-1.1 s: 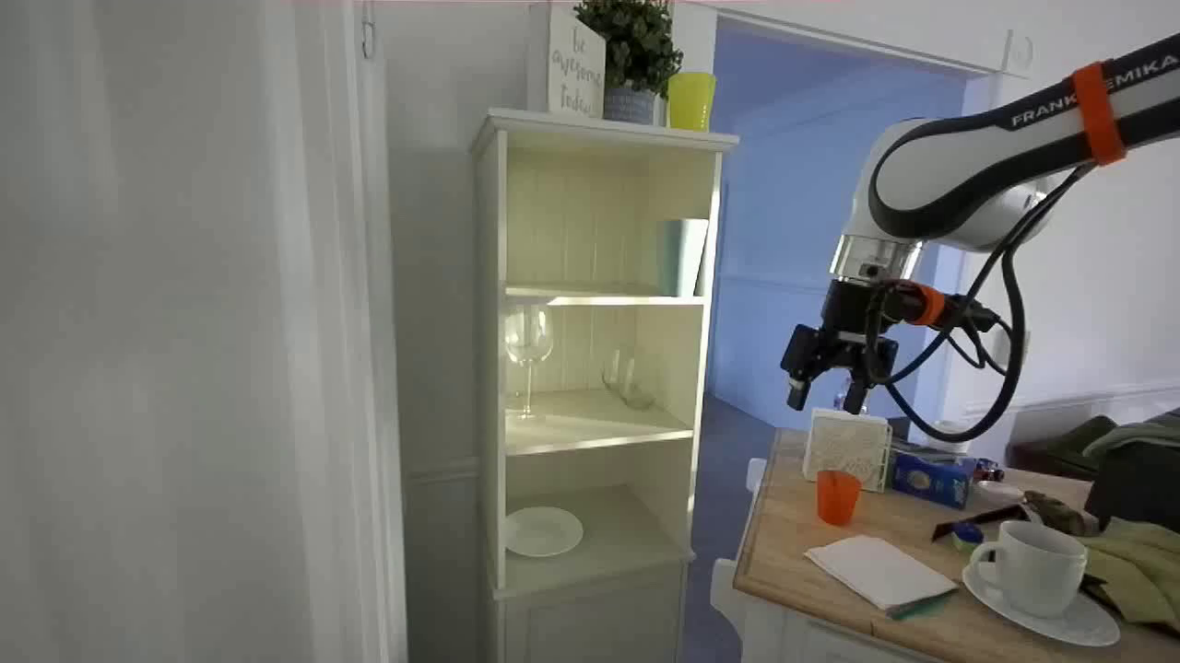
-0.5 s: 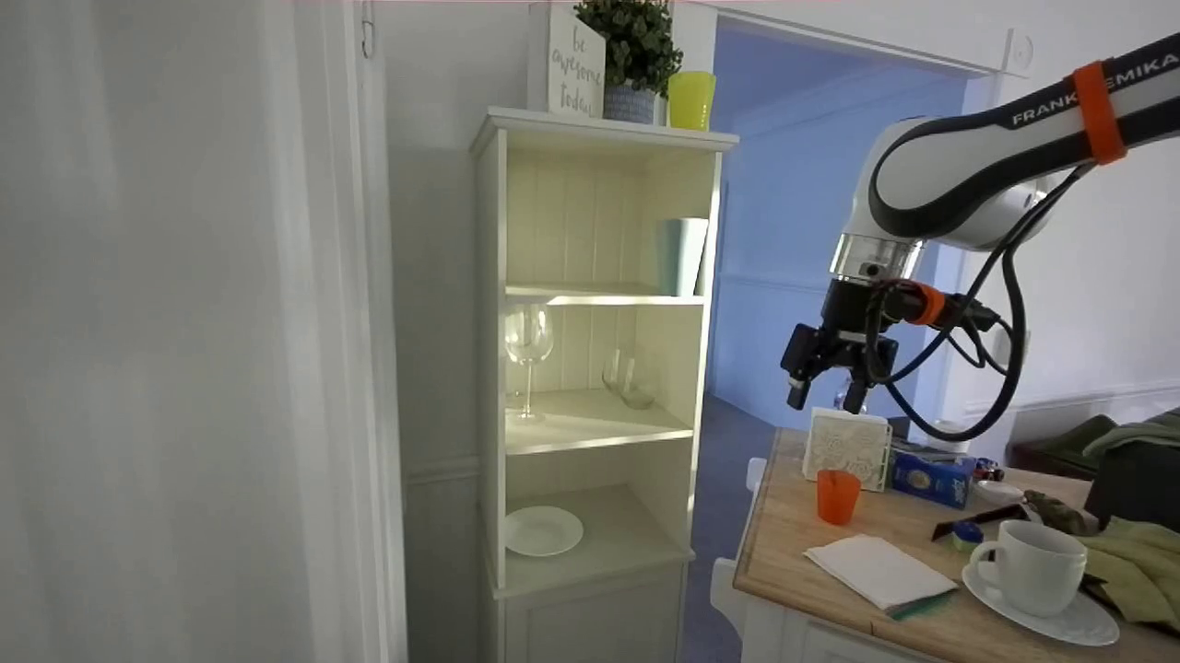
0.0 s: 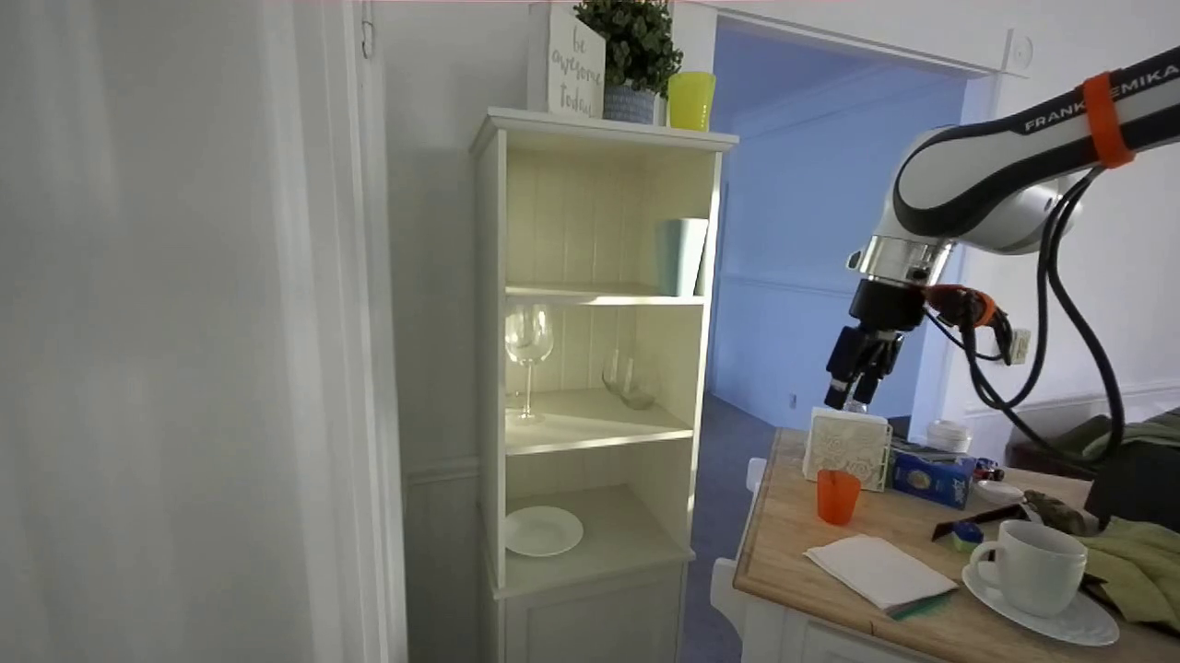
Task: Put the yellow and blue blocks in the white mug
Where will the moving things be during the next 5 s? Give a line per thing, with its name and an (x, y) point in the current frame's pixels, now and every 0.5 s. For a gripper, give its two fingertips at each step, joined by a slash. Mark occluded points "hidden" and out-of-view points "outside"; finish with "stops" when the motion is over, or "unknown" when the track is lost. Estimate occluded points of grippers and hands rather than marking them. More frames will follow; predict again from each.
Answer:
gripper: (860, 401)/(833, 406) (900, 419)/(906, 434) (927, 452)/(956, 474) (925, 450)/(954, 473) (924, 450)/(949, 473) (926, 458)/(929, 480) (952, 480)/(934, 495) (971, 490)/(948, 504) (964, 506)/(952, 525) (957, 510)/(953, 534) (956, 524)/(957, 540)

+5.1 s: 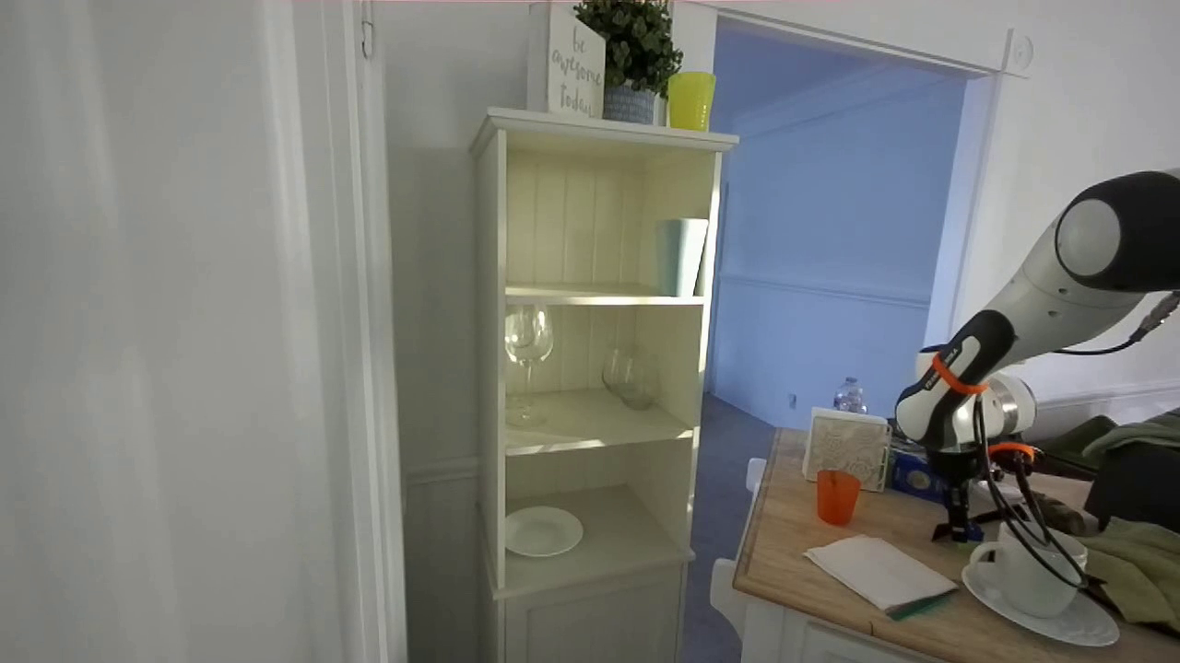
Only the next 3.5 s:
yellow and blue blocks: (968, 538) (986, 523) (1003, 508) (1022, 495) (1054, 512) hidden hidden hidden
gripper: (957, 526)/(959, 539) (958, 524)/(960, 535) (982, 507)/(981, 516) (1017, 487)/(1013, 493) (1047, 503)/(1041, 507) (1043, 525)/(1036, 531) (1038, 527)/(1029, 536) (1032, 494)/(1021, 509)

